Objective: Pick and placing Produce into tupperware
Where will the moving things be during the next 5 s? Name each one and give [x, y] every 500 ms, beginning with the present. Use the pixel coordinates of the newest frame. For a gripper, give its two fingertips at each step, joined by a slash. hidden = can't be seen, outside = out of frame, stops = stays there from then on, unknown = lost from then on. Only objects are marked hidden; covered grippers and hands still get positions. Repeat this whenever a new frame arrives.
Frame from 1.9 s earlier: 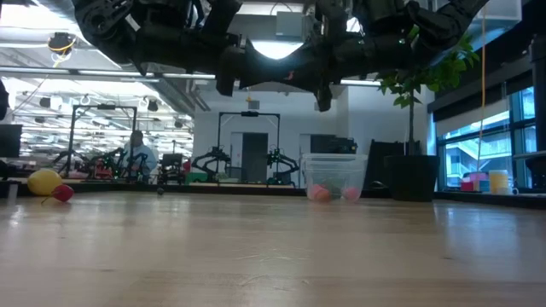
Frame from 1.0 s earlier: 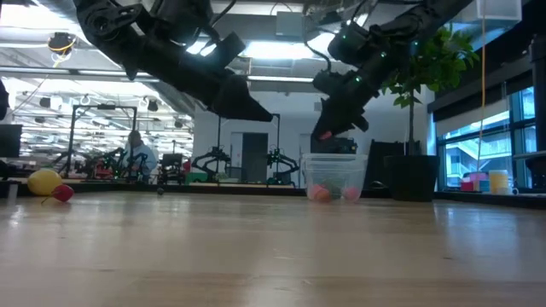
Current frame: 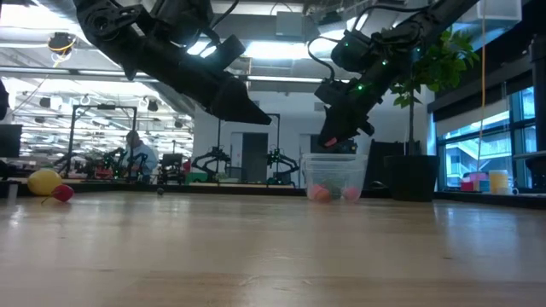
red strawberry: [329, 140] [330, 158] [330, 169] [330, 169] [330, 170] [330, 171] [333, 174] [339, 182] [345, 190] stops
robot's left gripper: [263, 118]/[269, 123] [262, 118]/[269, 123] [262, 119]/[269, 123] [262, 118]/[269, 123] [262, 118]/[269, 123] [262, 118]/[269, 123] [262, 118]/[269, 123] [258, 122]/[263, 128] [185, 144]/[188, 144] [111, 163]/[122, 159] [73, 154]/[89, 155]
robot's right gripper: [318, 144]/[323, 147] [319, 166]/[324, 168] [318, 171]/[323, 172] [316, 169]/[321, 171] [316, 169]/[321, 171] [316, 169]/[321, 171] [313, 168]/[323, 172] [314, 143]/[326, 149] [305, 114]/[311, 123] [296, 107]/[302, 117] [289, 125]/[295, 132]

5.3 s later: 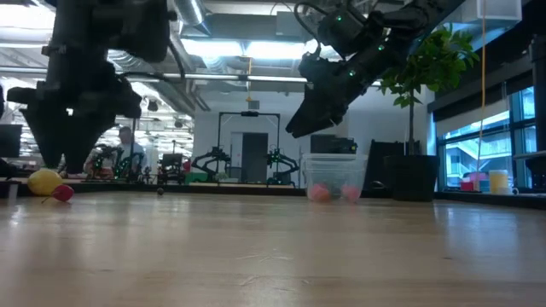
red cherry with stem: [62, 193] [62, 193] [62, 193] [62, 193] [62, 193] [70, 192] [126, 167] [210, 125] [243, 110] [262, 92] [265, 87]
robot's left gripper: [54, 166]/[73, 171] [42, 176]/[61, 185] [39, 187]/[61, 195] [40, 194]/[62, 201] [47, 195]/[58, 199] [51, 197]/[52, 198] [105, 177]/[105, 177] [216, 124]/[216, 124] [236, 121]/[236, 121] [255, 109]/[255, 109] [261, 99]/[261, 99]
robot's right gripper: [288, 131]/[293, 136] [288, 131]/[293, 136] [288, 131]/[294, 136] [288, 131]/[294, 136] [289, 132]/[294, 137] [289, 132]/[294, 137] [285, 127]/[291, 133] [278, 118]/[286, 126] [270, 105]/[274, 109] [261, 87]/[264, 93] [258, 80]/[261, 86]

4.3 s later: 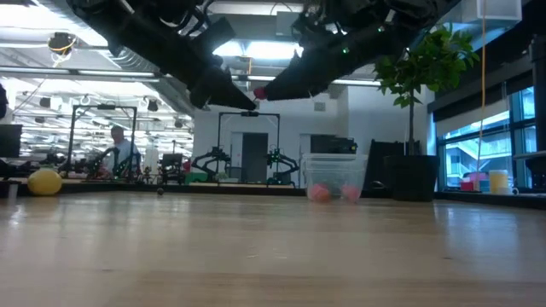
red cherry with stem: [261, 94] [264, 89] [266, 84] [266, 84] [268, 88] [292, 120] [314, 147] [322, 156] [324, 176] [325, 190] [325, 190]
robot's left gripper: [254, 108]/[254, 108] [259, 104]/[259, 104] [261, 99]/[261, 99] [261, 99]/[261, 99] [260, 99]/[261, 101] [233, 134]/[239, 136] [225, 143]/[232, 144] [225, 143]/[232, 145] [225, 143]/[232, 145] [206, 157]/[215, 159] [192, 161]/[204, 161]
robot's right gripper: [264, 94]/[267, 99] [258, 79]/[261, 86] [259, 81]/[260, 85] [259, 83]/[260, 85] [261, 87]/[262, 89] [277, 115]/[278, 115] [315, 150]/[318, 150] [319, 153]/[322, 153] [317, 153]/[324, 153] [333, 153]/[340, 153] [333, 153]/[339, 153]

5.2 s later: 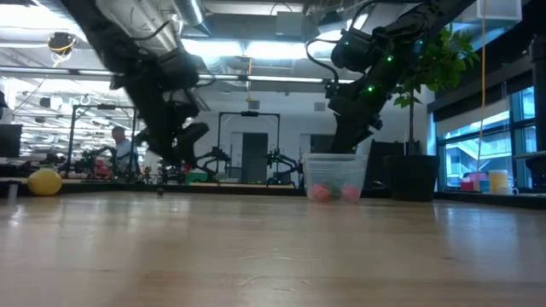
small dark blueberry: [160, 191] [160, 191] [160, 191] [160, 191] [160, 191] [160, 191] [182, 167] [219, 128] [246, 92] [263, 71] [265, 64]
robot's left gripper: [182, 168]/[194, 169] [167, 185]/[181, 184] [155, 189]/[169, 189] [154, 193]/[166, 195] [156, 194]/[164, 196] [158, 195]/[162, 196] [162, 194]/[165, 195] [217, 153]/[218, 154] [252, 91]/[253, 93] [265, 72]/[266, 74] [267, 65]/[268, 67]
robot's right gripper: [333, 153]/[339, 153] [333, 153]/[339, 153] [332, 153]/[339, 153] [332, 153]/[339, 153] [332, 153]/[339, 153] [332, 153]/[339, 153] [332, 152]/[340, 154] [305, 127]/[312, 137] [276, 78]/[280, 95] [269, 63]/[272, 82] [267, 57]/[270, 77]

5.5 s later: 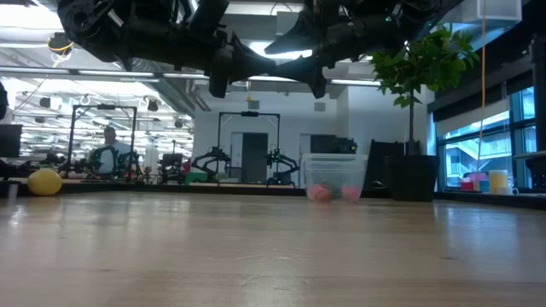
robot's right gripper: [265, 52]/[267, 71] [266, 56]/[268, 70] [267, 60]/[268, 69] [267, 59]/[268, 69] [267, 59]/[268, 69] [267, 59]/[268, 69] [265, 56]/[266, 72] [265, 57]/[267, 73] [266, 61]/[267, 70] stops

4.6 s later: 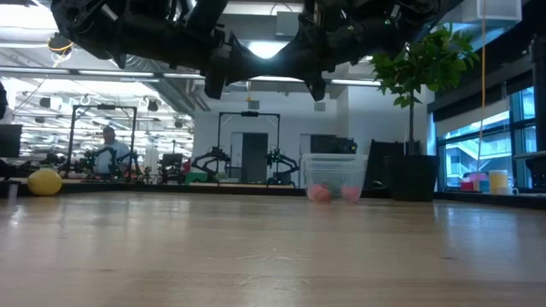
small dark blueberry: hidden hidden [284, 101] [307, 128] [320, 139] [320, 139] hidden hidden hidden hidden hidden
robot's left gripper: [272, 67]/[273, 70] [272, 67]/[273, 70] [271, 68]/[274, 73] [267, 75]/[271, 80] [266, 77]/[271, 81] [266, 78]/[271, 81] [266, 78]/[271, 81] [266, 78]/[271, 82] [265, 81]/[270, 85] [264, 86]/[268, 90] [216, 116]/[220, 119]
robot's right gripper: [266, 64]/[267, 70] [267, 66]/[267, 71] [275, 90]/[277, 94] [310, 135]/[312, 137] [317, 142]/[320, 144] [318, 143]/[321, 145] [318, 143]/[321, 145] [317, 143]/[323, 146] [316, 142]/[324, 147] [315, 141]/[323, 146] [312, 139]/[319, 144]

